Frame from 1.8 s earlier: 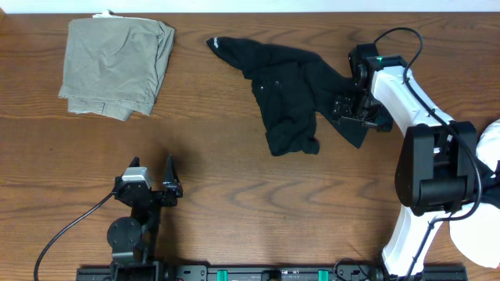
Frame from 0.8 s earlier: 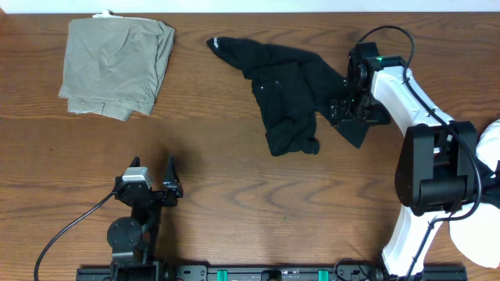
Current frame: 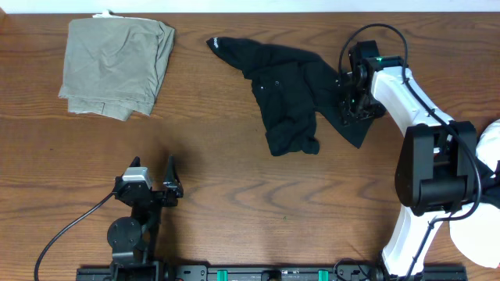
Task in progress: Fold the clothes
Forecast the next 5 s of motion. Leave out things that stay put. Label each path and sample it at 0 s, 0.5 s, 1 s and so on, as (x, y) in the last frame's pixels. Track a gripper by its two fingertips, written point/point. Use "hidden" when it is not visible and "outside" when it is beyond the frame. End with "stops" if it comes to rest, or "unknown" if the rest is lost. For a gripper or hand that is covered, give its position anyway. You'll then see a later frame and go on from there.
robot's left gripper: (139, 158)/(171, 157) (158, 155)/(191, 158) (169, 151)/(203, 167) (165, 139)/(204, 154) (217, 126)/(255, 148) (251, 111)/(287, 127) (278, 89)/(314, 104) (267, 96)/(301, 109) (266, 102)/(299, 114) (268, 99)/(301, 112) (274, 91)/(306, 104)
robot's right gripper: (343, 122)/(364, 117) (345, 122)/(360, 120) (337, 123)/(369, 119) (342, 118)/(377, 123) (365, 115)/(393, 133) (363, 115)/(391, 134) (360, 115)/(388, 133) stops

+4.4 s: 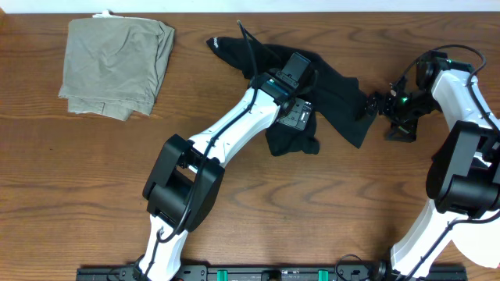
black shirt: (297, 92) (297, 92) (297, 92) (297, 92) (297, 91) (296, 95) (283, 120) (273, 130) stops
robot's left gripper: (266, 102)/(298, 115) (274, 90)/(307, 102) (283, 96)/(314, 111) (284, 101)/(314, 116) (294, 105)/(298, 107) (292, 87)/(293, 87) (248, 88)/(269, 97) (194, 104)/(238, 112) (183, 129)/(226, 127) (189, 142)/(233, 139) (188, 145)/(232, 143)
robot's right gripper: (358, 119)/(386, 137) (358, 117)/(386, 135) (358, 116)/(385, 134) (358, 115)/(385, 134) (358, 115)/(385, 134) (354, 115)/(381, 135) (340, 115)/(364, 136) (313, 133)/(342, 149) (301, 154)/(335, 165) (297, 162)/(330, 174) (292, 163)/(315, 167)

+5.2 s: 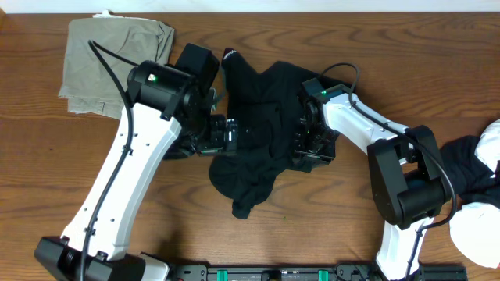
black shirt: (273, 130) (273, 130) (273, 130) (273, 130) (273, 130) (273, 130) (273, 130) (273, 130) (274, 127) (281, 128) (282, 135)
robot's left gripper: (188, 155)/(232, 152) (189, 179)/(232, 175) (199, 211)/(237, 204) (204, 209)/(242, 208) (218, 205)/(255, 208) (218, 207)/(255, 211) (226, 207)/(248, 209) (232, 210)/(237, 211) (235, 205)/(236, 205) (227, 150)/(228, 150) (181, 121)/(182, 121)
robot's right gripper: (295, 162)/(311, 166) (302, 163)/(305, 163) (308, 160)/(312, 161) (309, 159)/(313, 160) (309, 159)/(313, 160) (309, 159)/(313, 160) (309, 159)/(313, 161) (309, 159)/(313, 161) (311, 161)/(311, 161) (332, 134)/(332, 134) (375, 127)/(375, 127)

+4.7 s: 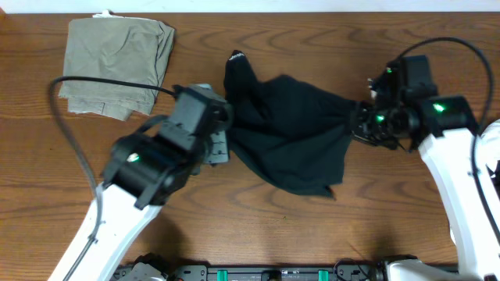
black shirt: (285, 130) (281, 138) (276, 147) (272, 156) (272, 156) (272, 156) (272, 156) (272, 156) (272, 155) stops
robot's left gripper: (209, 134)/(210, 134) (173, 121)/(174, 121) (193, 113)/(194, 113) (198, 104)/(199, 104) (197, 99)/(198, 99) stops
robot's right gripper: (349, 130)/(349, 130) (390, 115)/(390, 115) (376, 106)/(376, 106) (344, 100)/(381, 113) (316, 135)/(346, 140) (310, 149)/(329, 152) (310, 147)/(333, 152) (315, 140)/(335, 144) (325, 138)/(325, 138) (340, 99)/(340, 99) (324, 110)/(347, 118)

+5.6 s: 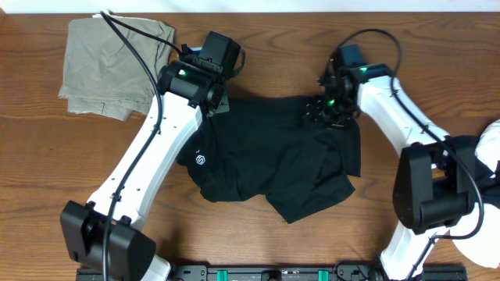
black shirt: (272, 151) (272, 151) (272, 151) (272, 151) (272, 151) (272, 151) (271, 149) (267, 147) (256, 145) (259, 149) (274, 147)
robot's left gripper: (197, 100)/(198, 100) (197, 100)/(198, 100) (197, 100)/(198, 100) (197, 100)/(198, 100) (197, 100)/(198, 100) (197, 100)/(198, 100) (191, 98)/(192, 98) (169, 100)/(170, 100) (125, 119)/(126, 119) (125, 114)/(127, 113) (140, 95)/(143, 95)
robot's right gripper: (300, 123)/(326, 127) (300, 135)/(324, 137) (296, 134)/(316, 136) (297, 136)/(317, 139) (294, 133)/(307, 135) (300, 134)/(300, 134) (312, 117)/(312, 117) (335, 113)/(335, 113) (370, 107)/(370, 107) (397, 107)/(397, 107) (406, 103)/(406, 103)

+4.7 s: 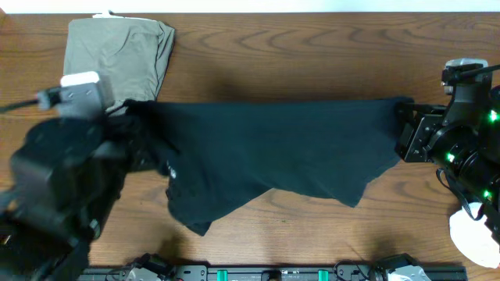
black shirt: (264, 152) (281, 144) (284, 139) (281, 137) (279, 133) (276, 124) (283, 122) (311, 143) (333, 149) stops
robot's left gripper: (130, 105)/(132, 105) (148, 89)/(153, 89) (158, 83)/(163, 83) (133, 80)/(140, 79) (134, 76)/(136, 76) (130, 51)/(132, 51) (105, 39)/(112, 38) (97, 47)/(113, 45) (151, 54)/(188, 56) (216, 72)/(249, 76) (276, 94)/(305, 103)
robot's right gripper: (400, 105)/(400, 105) (413, 100)/(413, 100) (417, 96)/(417, 96) (414, 96)/(414, 96) (412, 94)/(412, 94) (411, 92)/(411, 92) (411, 83)/(411, 83) (434, 85)/(434, 85) (439, 88)/(439, 88) (431, 98)/(431, 98) (428, 111)/(428, 111)

